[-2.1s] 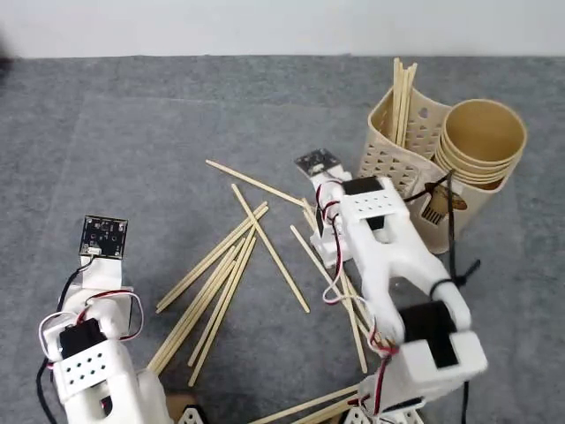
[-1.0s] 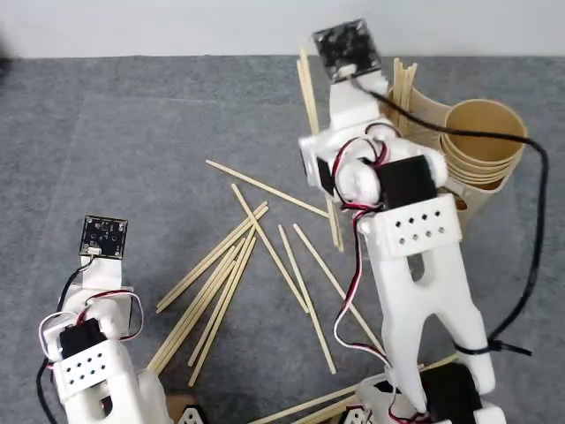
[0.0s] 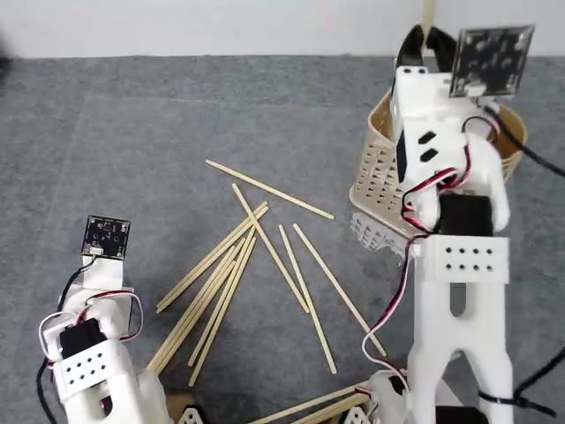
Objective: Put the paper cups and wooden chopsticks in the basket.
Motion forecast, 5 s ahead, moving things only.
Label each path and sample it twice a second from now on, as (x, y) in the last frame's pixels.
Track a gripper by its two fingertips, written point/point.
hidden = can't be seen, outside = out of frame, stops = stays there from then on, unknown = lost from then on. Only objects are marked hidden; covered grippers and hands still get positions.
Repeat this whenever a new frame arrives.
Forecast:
wooden chopstick: (424, 66) (417, 92) (410, 118) (407, 128) stops
wooden chopstick: (426, 69) (421, 94) (416, 119) (414, 129) stops
wooden chopstick: (212, 254) (212, 254) (212, 254) (212, 254) (212, 254) (209, 252) (203, 244) (197, 238) stops
wooden chopstick: (213, 260) (213, 260) (213, 260) (213, 260) (213, 260) (210, 257) (203, 251) (196, 251) (191, 255) (191, 253) (192, 248)
left gripper: (104, 305)/(115, 307) (106, 296)/(118, 298) (109, 286)/(121, 289) (135, 269)/(151, 276) (182, 245)/(199, 259) (213, 228)/(229, 244) (222, 219)/(239, 234) (221, 217)/(235, 234) (216, 218)/(226, 235) (217, 219)/(226, 233) (221, 220)/(229, 231)
right gripper: (418, 26)/(433, 27) (410, 90)/(429, 91) (402, 155)/(425, 155) (388, 237)/(411, 236) (386, 279)/(407, 280) stops

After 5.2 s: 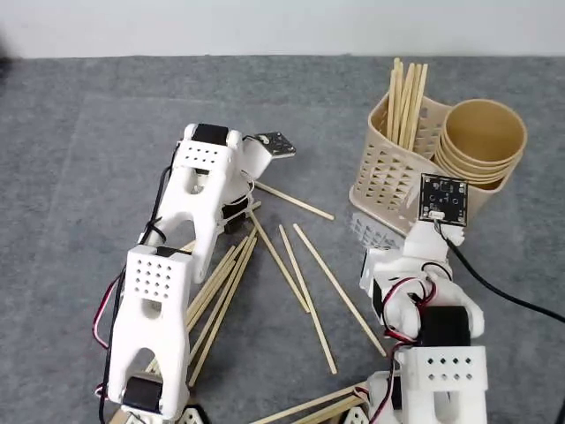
wooden chopstick: (196, 242) (186, 242) (169, 243) (181, 189) hidden (388, 40) (402, 58) (397, 109) (388, 134) stops
wooden chopstick: (192, 246) (183, 247) (167, 248) (181, 194) hidden (391, 42) (405, 60) (405, 106) (398, 129) stops
left gripper: (222, 221)/(230, 230) (212, 221)/(219, 230) (194, 221)/(201, 230) (204, 162)/(212, 169) (292, 62)/(303, 67) (374, 5)/(387, 7) (406, 10)/(421, 13) (377, 33)/(402, 42) (297, 100)/(324, 110) (233, 174)/(256, 185) (214, 213)/(235, 226)
right gripper: (389, 279)/(410, 282) (389, 279)/(410, 282) (389, 279)/(410, 282) (388, 284)/(408, 287) (386, 292)/(406, 293) (383, 296)/(404, 297) stops

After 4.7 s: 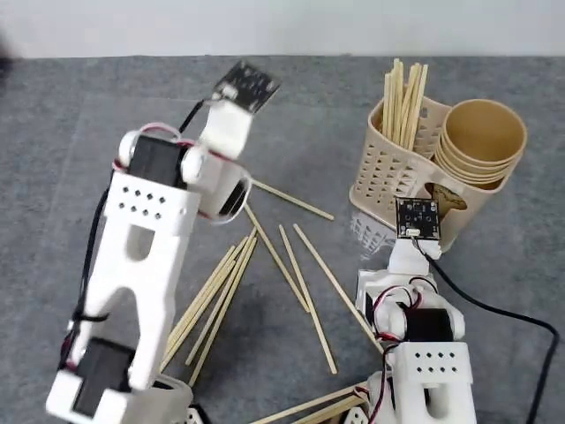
wooden chopstick: (222, 296) (217, 294) (212, 291) (210, 287) (217, 274) (225, 250) (222, 219) (241, 179) (301, 118) (362, 57) (399, 74)
wooden chopstick: (222, 312) (218, 309) (214, 306) (211, 301) (212, 292) (212, 287) (212, 287) (215, 288) (222, 289) (229, 291) (229, 291)
wooden chopstick: (200, 302) (200, 302) (200, 302) (200, 301) (205, 293) (207, 288) stops
wooden chopstick: (188, 311) (188, 310) (187, 309) (188, 306) (195, 297) (199, 291) stops
left gripper: (215, 199)/(237, 211) (214, 223)/(234, 237) (214, 247)/(232, 262) (215, 266)/(231, 281) (222, 259)/(232, 270) (227, 243)/(234, 253) (232, 205)/(240, 214) (260, 149)/(269, 157) (321, 77)/(332, 84) (382, 4)/(395, 11) (410, 32)/(423, 38)

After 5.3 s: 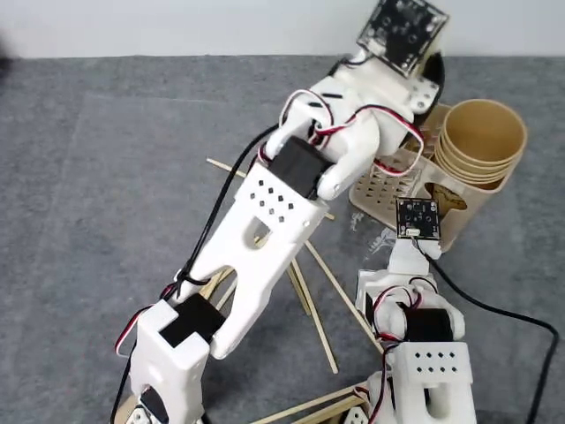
wooden chopstick: (308, 299) (308, 299) (308, 299) (308, 299) (307, 292) (306, 284) (305, 277) (304, 274) (305, 264) (323, 214) (360, 117)
wooden chopstick: (280, 248) (280, 248) (280, 248) (280, 248) (281, 248) (282, 248) (283, 248) (283, 245) (281, 234) (300, 184) (347, 99)
wooden chopstick: (422, 84) (414, 136) (410, 168) (410, 168) (410, 168) (410, 168) (410, 168) (410, 168) (410, 168) (410, 168) hidden
left gripper: (427, 49)/(440, 54) (327, 71)/(349, 78) (225, 115)/(249, 124) (138, 198)/(162, 203) (123, 233)/(146, 238) (125, 257)/(146, 261) (126, 276)/(147, 280) (127, 281)/(147, 285) stops
right gripper: (382, 297)/(403, 298) (379, 298)/(399, 297) (363, 300)/(384, 295) (320, 300)/(342, 289) (302, 285)/(321, 275) (289, 267)/(307, 258) (280, 252)/(295, 244) (281, 248)/(292, 242) (279, 237)/(290, 231) (298, 182)/(309, 177) (346, 81)/(359, 79)

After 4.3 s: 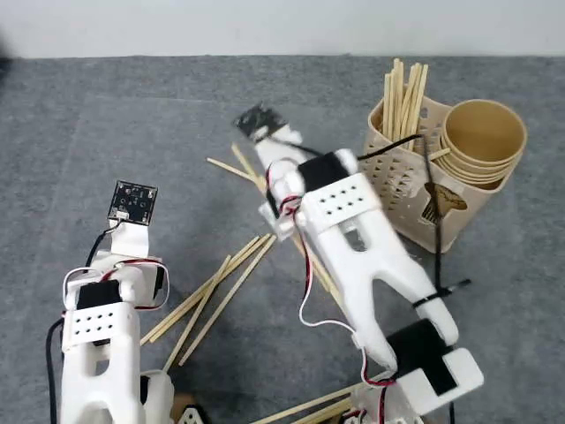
wooden chopstick: (309, 253) (345, 156) (381, 59) (396, 46) (406, 53) (416, 60) (412, 98) (410, 128) stops
wooden chopstick: (281, 218) (328, 133) (375, 48) (395, 37) (407, 44) (419, 52) (412, 94) (407, 128) stops
left gripper: (128, 284)/(148, 288) (128, 285)/(148, 289) (128, 286)/(148, 290) (128, 286)/(148, 290) (128, 286)/(148, 290) (128, 286)/(148, 290) (128, 286)/(148, 290) (128, 283)/(148, 288) (144, 279)/(163, 289) (183, 275)/(200, 290) (210, 259)/(224, 275)
right gripper: (279, 223)/(290, 216) (327, 121)/(339, 118) (375, 20)/(389, 20) (393, 8)/(408, 8) (403, 17)/(419, 18) (414, 26)/(430, 27) (406, 58)/(423, 60) (386, 124)/(406, 126) (358, 209)/(383, 213) (354, 223)/(378, 229) (357, 223)/(381, 229)

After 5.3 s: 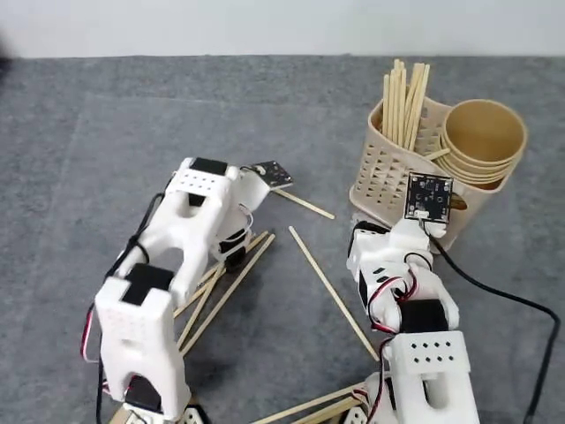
wooden chopstick: (225, 299) (242, 311) stops
wooden chopstick: (208, 284) (210, 277) (210, 276) (211, 274) (211, 272) (212, 271) (215, 266) (217, 237) (227, 173) (291, 122) (355, 71)
wooden chopstick: (195, 285) (200, 276) (200, 275) (201, 274) (201, 273) (202, 271) (204, 267) (207, 238) (221, 171) (286, 121) (351, 71)
left gripper: (221, 251)/(234, 269) (232, 245)/(244, 262) (232, 246)/(244, 264) (232, 247)/(244, 265) (232, 248)/(245, 267) (234, 249)/(244, 262) (236, 246)/(243, 255) (233, 220)/(240, 229) (236, 157)/(244, 166) (303, 97)/(314, 102) (371, 36)/(384, 38)
right gripper: (361, 223)/(385, 229) (361, 223)/(385, 229) (361, 223)/(385, 229) (361, 223)/(385, 229) (361, 223)/(385, 229) (361, 224)/(384, 230) (360, 225)/(384, 231) (360, 225)/(384, 231) (359, 227)/(382, 233) (351, 236)/(374, 239) (343, 245)/(366, 246)

